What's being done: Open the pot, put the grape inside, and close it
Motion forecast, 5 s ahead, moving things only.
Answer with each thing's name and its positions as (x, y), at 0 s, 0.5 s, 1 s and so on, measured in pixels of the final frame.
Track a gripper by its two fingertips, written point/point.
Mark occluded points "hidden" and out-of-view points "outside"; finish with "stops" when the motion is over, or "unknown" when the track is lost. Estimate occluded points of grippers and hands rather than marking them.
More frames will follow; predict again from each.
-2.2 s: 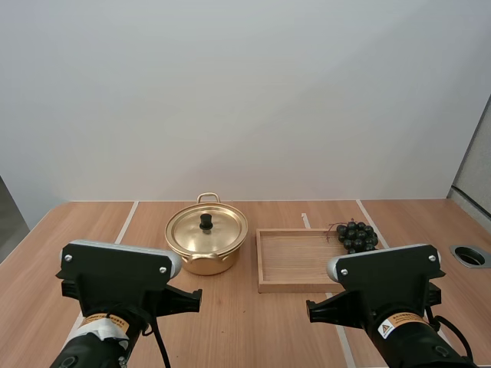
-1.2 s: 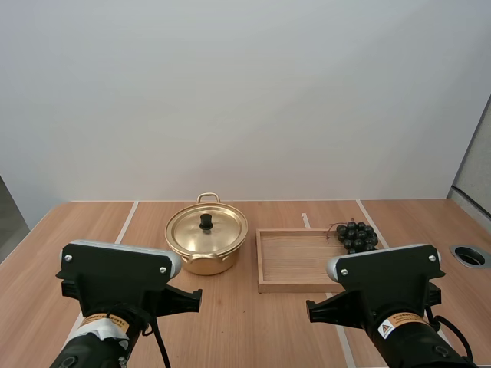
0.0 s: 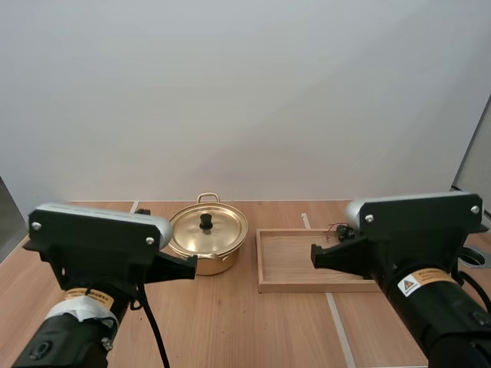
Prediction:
robot's left gripper: (145, 221)/(145, 221) (112, 97)/(112, 97) (118, 34)/(118, 34) (80, 37)/(144, 56) (106, 68)/(164, 93) (164, 149)/(200, 166) (192, 176)/(223, 189) (193, 198)/(221, 212) (194, 210)/(222, 224) (195, 213)/(222, 226) (203, 217)/(213, 222)
robot's right gripper: (356, 230)/(356, 230) (371, 110)/(371, 110) (382, 27)/(382, 27) (347, 54)/(410, 46) (334, 87)/(392, 79) (328, 124)/(375, 116) (322, 137)/(366, 129) stops

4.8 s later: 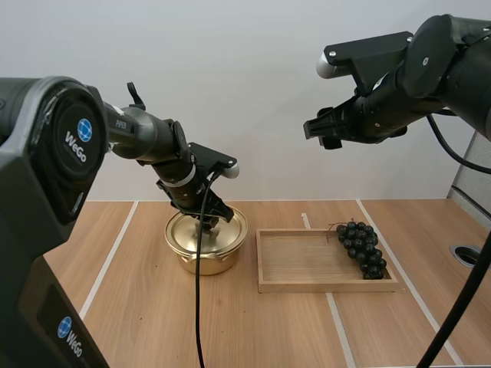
gold pot lid with black knob: (206, 228) (204, 225) (193, 131) (181, 36) (177, 15) stops
robot's left gripper: (198, 214)/(218, 224) (203, 214)/(214, 219) (197, 101)/(210, 107) (169, 4)/(188, 14) outside/(183, 1) stops
robot's right gripper: (322, 138)/(365, 130) (322, 138)/(365, 130) (329, 141)/(372, 132) (332, 180)/(371, 171) (342, 210)/(378, 203) (340, 227)/(374, 220) (341, 240)/(374, 232) (338, 246)/(370, 237) (338, 244)/(369, 236) (338, 251)/(369, 242) (344, 249)/(367, 243)

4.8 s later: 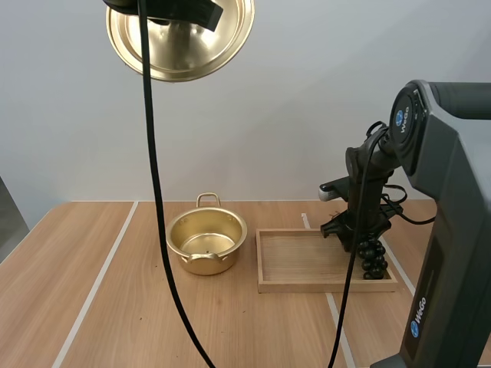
gold pot lid with black knob: (180, 17) (180, 17) (170, 8) (160, 0) (146, 0) (130, 0) (117, 0) stops
bunch of dark grapes: (365, 247) (366, 245) (351, 205) (337, 165) (249, 153) (217, 179) (200, 186) (199, 205) (204, 217) (208, 226) (210, 227)
robot's left gripper: outside/(186, 2) outside/(187, 2) outside/(187, 2) outside outside outside outside outside outside outside outside
robot's right gripper: (341, 250)/(368, 243) (344, 249)/(366, 242) (338, 214)/(359, 210) (315, 159)/(336, 156) (229, 149)/(249, 144) (196, 176)/(214, 169) (182, 183)/(199, 177) (181, 204)/(197, 197) (185, 215)/(201, 208) (192, 236)/(206, 227) (198, 240)/(212, 231)

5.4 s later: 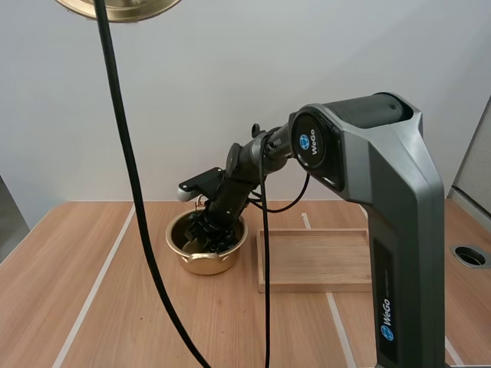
gold pot lid with black knob: (119, 0) (119, 0) (120, 0) (120, 0) (120, 0) (120, 0) (121, 0) (121, 0) (123, 0) (134, 8) (150, 57)
robot's left gripper: outside outside outside outside outside outside outside outside outside outside (137, 37)/(156, 42)
robot's right gripper: (203, 247)/(217, 238) (206, 254)/(219, 244) (206, 254)/(220, 245) (199, 259)/(221, 245) (199, 253)/(221, 238) (199, 250)/(222, 234) (197, 233)/(221, 217) (190, 198)/(217, 182) (214, 177)/(242, 162) (280, 157)/(311, 146) (344, 137)/(357, 134)

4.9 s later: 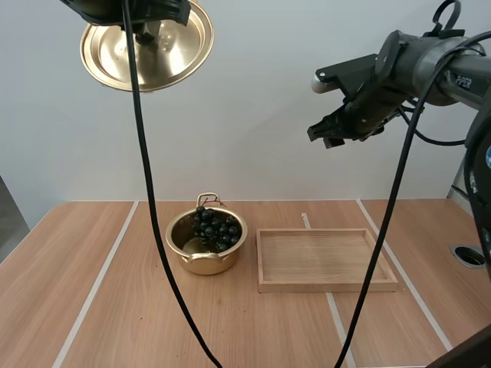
gold pot lid with black knob: (147, 41) (165, 120) (185, 156) (199, 179) (200, 210) (202, 212) (202, 225) (204, 228) stops
robot's left gripper: (134, 22)/(153, 27) (157, 112)/(172, 115) (192, 144)/(205, 148) (196, 165)/(208, 170) (198, 197)/(210, 202) (199, 200)/(211, 204) (201, 214)/(212, 218) (204, 217)/(215, 221) (203, 219)/(214, 224) (203, 225)/(214, 229) (204, 225)/(214, 229)
robot's right gripper: (329, 143)/(354, 136) (368, 122)/(368, 122) (367, 114)/(367, 114) (366, 117)/(366, 117) (366, 117)/(366, 117) (366, 117)/(366, 117) (366, 117)/(366, 117) (361, 116)/(361, 116) (359, 118)/(359, 118) stops

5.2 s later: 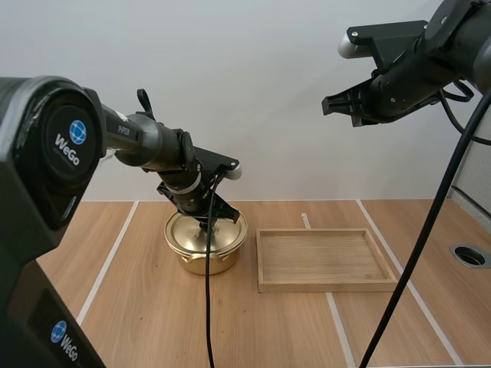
robot's left gripper: (203, 225)/(214, 229) (194, 218)/(222, 230) (190, 218)/(219, 231) (184, 142)/(216, 157) (187, 76)/(194, 79) (178, 48)/(178, 49) (143, 106)/(143, 106) (108, 163)/(109, 163) (89, 211)/(89, 211) (125, 239)/(125, 239) (127, 261)/(128, 261)
robot's right gripper: (358, 119)/(358, 119) (358, 119)/(358, 119) (358, 120)/(358, 120) (358, 120)/(358, 120) (357, 121)/(357, 121) (343, 119)/(343, 119) (355, 128)/(355, 128) (335, 168)/(335, 168) (347, 213)/(347, 213) (353, 229)/(353, 229) (351, 238)/(351, 238)

